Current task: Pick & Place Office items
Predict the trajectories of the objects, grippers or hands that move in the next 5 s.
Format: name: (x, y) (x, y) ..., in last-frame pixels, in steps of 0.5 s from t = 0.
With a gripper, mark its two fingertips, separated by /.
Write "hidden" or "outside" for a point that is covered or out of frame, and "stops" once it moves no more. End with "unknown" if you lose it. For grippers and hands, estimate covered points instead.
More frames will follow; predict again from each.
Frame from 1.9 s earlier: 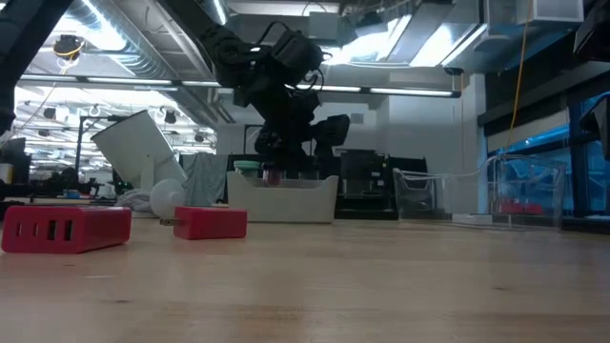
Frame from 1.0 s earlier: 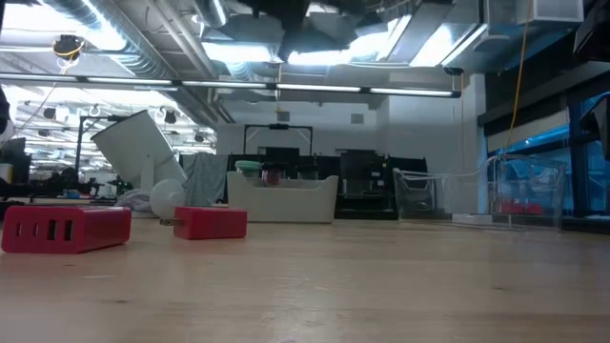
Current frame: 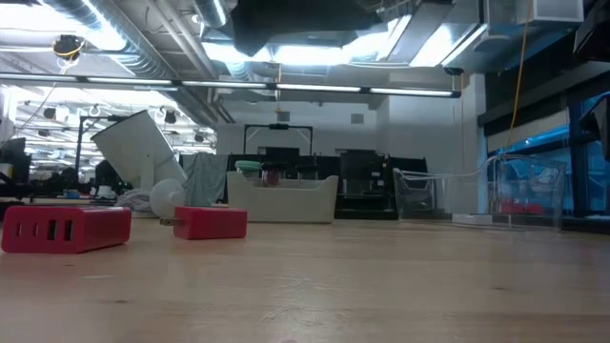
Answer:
robot's left gripper: (371, 22)/outside (357, 94)/outside (239, 167)/(317, 6) (133, 130)/(187, 31) (118, 152)/(171, 128) (99, 154)/(153, 138) (79, 153)/(130, 136) (59, 147)/(109, 124) (57, 139)/(104, 113) (52, 116)/(94, 81) (46, 117)/(87, 81)
robot's right gripper: outside outside outside outside outside outside outside/(556, 136) (575, 90)/(536, 116) (479, 25)/(483, 56) (437, 23)/(440, 63) (364, 7)/(346, 56)

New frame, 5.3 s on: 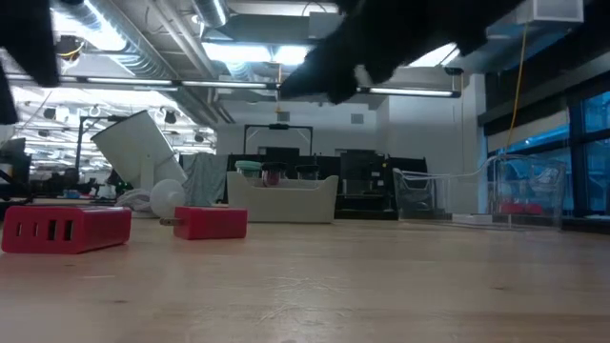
small red plug charger: (210, 223) (210, 223) (218, 211) (259, 152) (300, 93) (417, 19) hidden hidden hidden hidden hidden
robot's left gripper: (10, 122)/(51, 88) outside/(0, 98) outside/(2, 99) outside/(3, 98) outside/(25, 95) (51, 117)/(89, 95) (99, 117)/(135, 101) (99, 118)/(139, 100) (99, 118)/(139, 99) (93, 124)/(137, 100) (86, 200)/(142, 199)
robot's right gripper: (296, 60)/(277, 89) (207, 146)/(197, 155) (207, 210)/(197, 205) (215, 224)/(207, 221) (232, 152)/(225, 166) (422, 1)/(403, 36) outside outside outside outside outside

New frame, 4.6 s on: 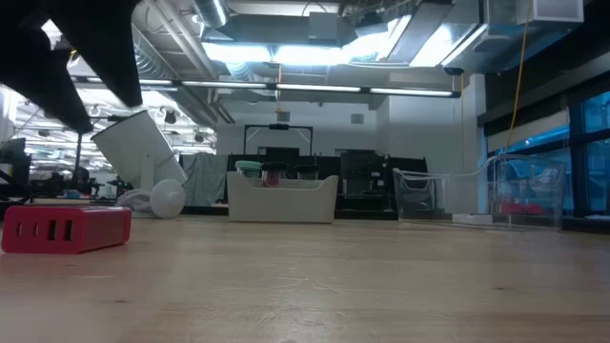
large red multiport USB charger: (66, 229) (65, 229) (79, 206) (172, 91) (227, 23) hidden hidden hidden hidden hidden hidden
robot's left gripper: (93, 133)/(140, 109) (83, 213)/(142, 215) (58, 241)/(118, 246) (122, 189)/(157, 181) outside outside outside outside outside (342, 12)/outside outside
robot's right gripper: outside outside outside (579, 31)/(549, 58) outside outside outside outside outside outside outside

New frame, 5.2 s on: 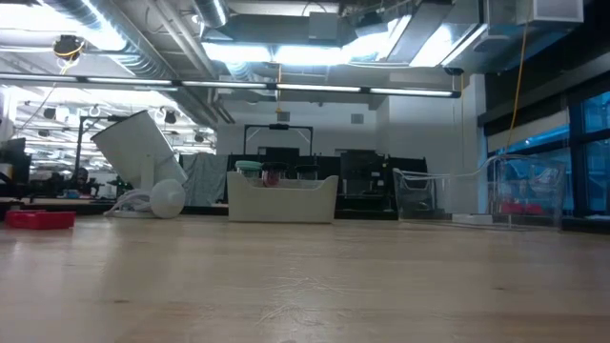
robot's left gripper: outside (169, 3)/outside outside outside outside outside outside outside outside outside outside

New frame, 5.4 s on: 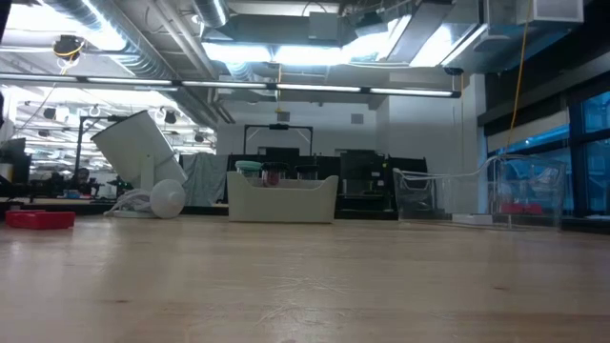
teal block: hidden hidden (507, 51) (471, 116) (480, 167) (485, 196) (484, 209) (477, 215) stops
small white box: (472, 218) (472, 218) (472, 218) (472, 218) (472, 218) (456, 217) (433, 216) stops
robot's left gripper: outside outside (294, 48)/(303, 17) (203, 79)/(215, 65) (186, 72)/(195, 62) (186, 71)/(196, 60) (164, 65)/(171, 57) (145, 55)/(115, 43) (43, 166)/outside (62, 216)/outside (41, 226)/(3, 231)
robot's right gripper: outside outside (491, 42)/(488, 45) (458, 114)/(462, 114) (467, 163)/(472, 164) (469, 197)/(475, 197) (462, 199)/(474, 199) (443, 164)/(462, 165) (437, 110)/(455, 119) (437, 98)/(456, 111) (437, 97)/(455, 110)

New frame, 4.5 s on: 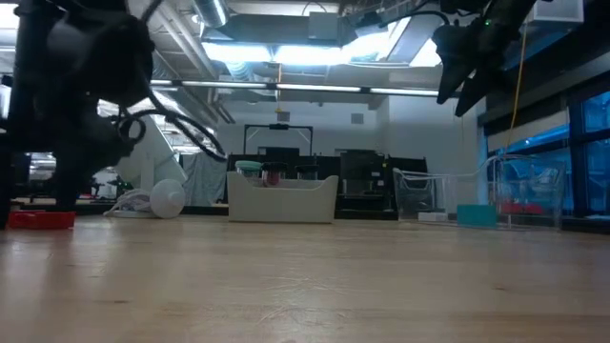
flat red case: (40, 219) (38, 220) (105, 162) (243, 8) hidden hidden hidden hidden hidden hidden hidden
robot's left gripper: (62, 216)/outside (41, 226)/(3, 231) (115, 187)/(94, 185) outside outside outside outside outside outside outside outside
robot's right gripper: (437, 98)/(456, 111) (437, 97)/(455, 110) (438, 88)/(452, 105) outside/(420, 31) outside outside outside outside outside outside outside

